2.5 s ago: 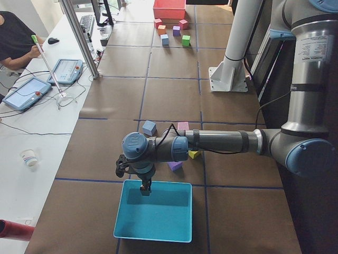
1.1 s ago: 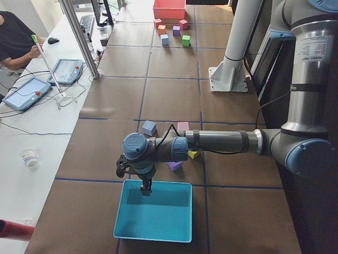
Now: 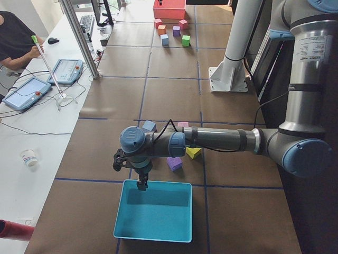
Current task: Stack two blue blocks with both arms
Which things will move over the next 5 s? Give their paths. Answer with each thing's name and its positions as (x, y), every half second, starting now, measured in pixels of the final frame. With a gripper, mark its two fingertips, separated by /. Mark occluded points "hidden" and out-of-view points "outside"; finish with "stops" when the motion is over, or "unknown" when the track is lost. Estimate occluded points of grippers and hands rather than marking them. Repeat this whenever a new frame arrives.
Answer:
light blue block: (165, 40) (165, 40) (165, 40) (165, 40) (165, 40) (165, 39) (164, 38) (163, 44) (164, 61) (164, 71) (165, 73)
robot's right gripper: (160, 9)/(158, 5) (160, 25)/(159, 20) (163, 35)/(161, 29) (164, 40)/(163, 34) (164, 43)/(163, 37) (164, 43)/(163, 39) (164, 40)/(163, 37) (162, 48)/(162, 44) (162, 66)/(163, 62) (164, 75)/(165, 70) (164, 76)/(165, 72)

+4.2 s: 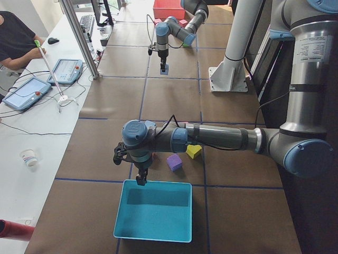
robot's left gripper: (145, 182)/(150, 163) (146, 182)/(150, 164) (145, 182)/(150, 163) (145, 181)/(150, 163) (145, 181)/(149, 162) (141, 170)/(147, 152) (142, 135)/(149, 121) (144, 130)/(151, 118) (146, 133)/(153, 121) (145, 132)/(151, 121) (147, 134)/(153, 123)
robot's right gripper: (163, 72)/(164, 68) (164, 76)/(165, 71) (163, 77)/(164, 72) (163, 78)/(164, 71) (162, 72)/(164, 64) (160, 54)/(163, 47) (152, 33)/(154, 27) (149, 18)/(149, 12) (151, 11)/(150, 5) stops

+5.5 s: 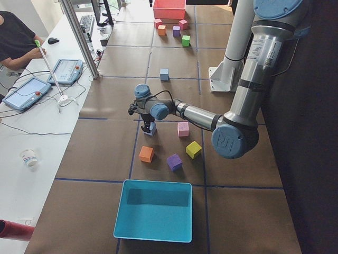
light blue block: (149, 128) (150, 106) (151, 84) (155, 77) (159, 70) (163, 63) (164, 64) (164, 66) stops
robot's left gripper: (149, 132)/(153, 124) (149, 116)/(152, 110) (152, 89)/(154, 83) (157, 75)/(158, 70) (164, 68)/(165, 63) (165, 66)/(165, 61) (164, 68)/(164, 63) (165, 69)/(165, 65) (165, 70)/(165, 66) (164, 70)/(164, 65) (164, 70)/(164, 62)
robot's right gripper: (150, 7)/(149, 2) (153, 4)/outside (164, 3)/outside (167, 2)/outside stops

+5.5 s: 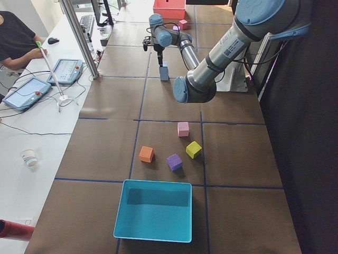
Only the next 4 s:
robot's left gripper: (161, 67)/(161, 59) (161, 74)/(162, 64) (153, 92)/(157, 81) (139, 129)/(145, 116) (138, 180)/(145, 162) (143, 189)/(147, 170) (147, 187)/(150, 168) stops

